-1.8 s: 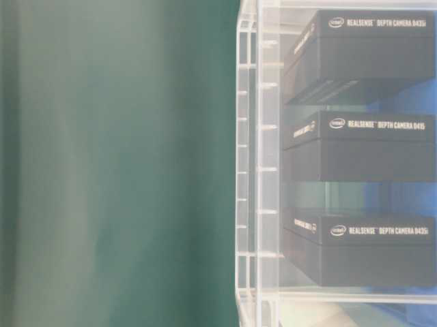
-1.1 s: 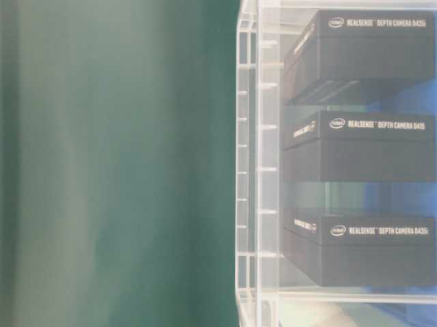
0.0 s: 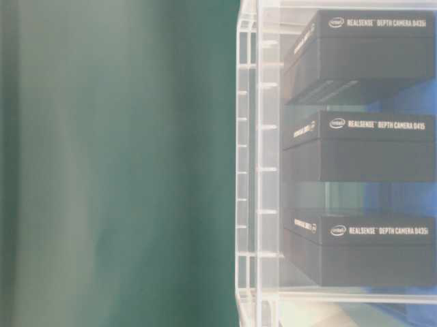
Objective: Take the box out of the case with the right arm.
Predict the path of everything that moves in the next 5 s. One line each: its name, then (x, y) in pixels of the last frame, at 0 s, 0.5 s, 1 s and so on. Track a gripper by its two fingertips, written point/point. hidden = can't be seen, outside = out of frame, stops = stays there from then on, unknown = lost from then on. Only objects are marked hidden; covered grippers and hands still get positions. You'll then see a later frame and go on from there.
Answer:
robot's right gripper: outside outside outside outside outside outside outside outside outside (179, 130)/(189, 52) (194, 209)/(205, 128)

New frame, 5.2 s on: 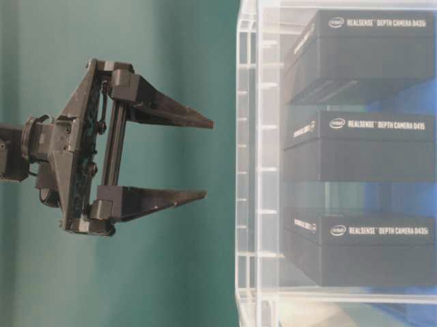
black RealSense D415 box: (358, 148) (358, 148) (358, 148) (358, 148) (358, 148) (358, 148) (358, 148) (358, 148) (355, 149) (340, 150) (324, 152)
robot's right gripper: (197, 200)/(205, 119) (197, 199)/(204, 118) (197, 199)/(204, 118) (197, 198)/(204, 118) (206, 194)/(211, 114) (246, 198)/(250, 119) (288, 196)/(290, 117) (311, 196)/(315, 115) (321, 201)/(326, 120) (323, 183)/(327, 125) (322, 181)/(325, 123)

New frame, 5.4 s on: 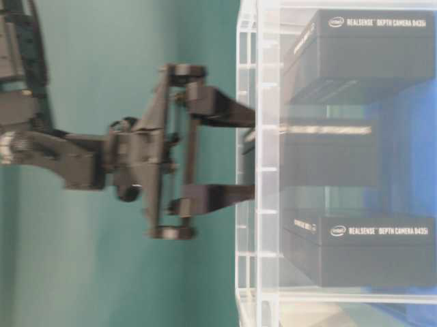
black RealSense D415 box: (312, 153) (198, 148) (151, 145) (150, 145) (150, 144) (149, 144) (148, 144) (138, 132) (119, 111) (100, 90) (127, 80)
robot's right gripper: (271, 187)/(274, 129) (170, 181)/(172, 124) (131, 178)/(134, 120) (131, 178)/(134, 120) (131, 178)/(135, 120) (131, 178)/(134, 120) (131, 178)/(134, 119) (130, 179)/(134, 120) (118, 181)/(121, 109) (84, 167)/(91, 63) (75, 155)/(83, 42)

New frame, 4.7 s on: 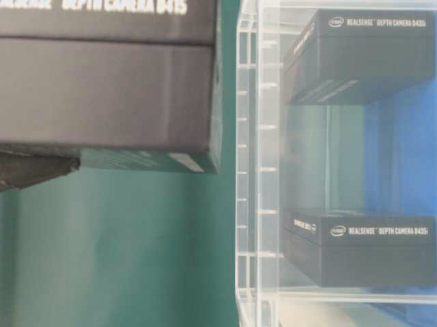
black RealSense D415 box: (92, 80) (154, 79) (217, 78) (391, 79) (430, 108) (431, 92) (420, 119) stops
robot's right gripper: (74, 158)/(82, 43) (76, 156)/(84, 43) (134, 158)/(135, 45) (320, 165)/(321, 51) (424, 180)/(433, 67) outside outside (288, 183)/(296, 34) (276, 156)/(277, 8) outside outside

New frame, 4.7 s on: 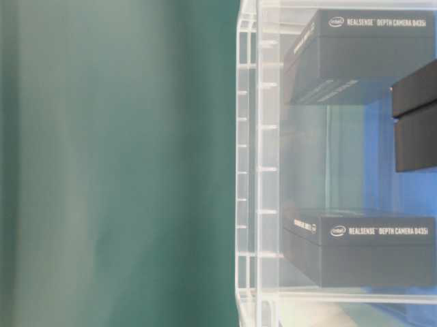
robot's right gripper: outside outside outside outside outside (186, 85)/(193, 7) (189, 225)/(202, 147) (196, 275)/(210, 195) (204, 284)/(219, 198) (209, 287)/(224, 201) (210, 287)/(225, 201)

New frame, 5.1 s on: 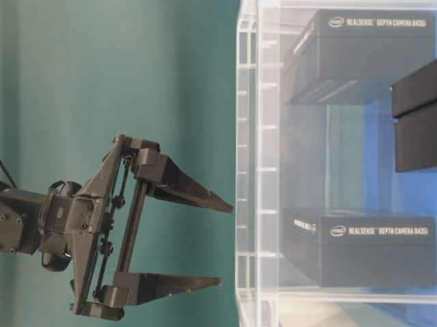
black RealSense D435i box: (359, 246) (359, 246) (359, 246) (359, 247) (359, 248) (359, 244) (337, 237) (284, 237) (234, 237) (191, 235) (148, 234)
robot's right gripper: (210, 287)/(225, 201) (217, 287)/(231, 201) (269, 289)/(276, 204) (305, 287)/(311, 202) (323, 296)/(332, 210) (327, 270)/(331, 206) (326, 270)/(330, 208) (305, 263)/(309, 203) (200, 264)/(207, 203) (131, 266)/(142, 202) (112, 266)/(124, 202)

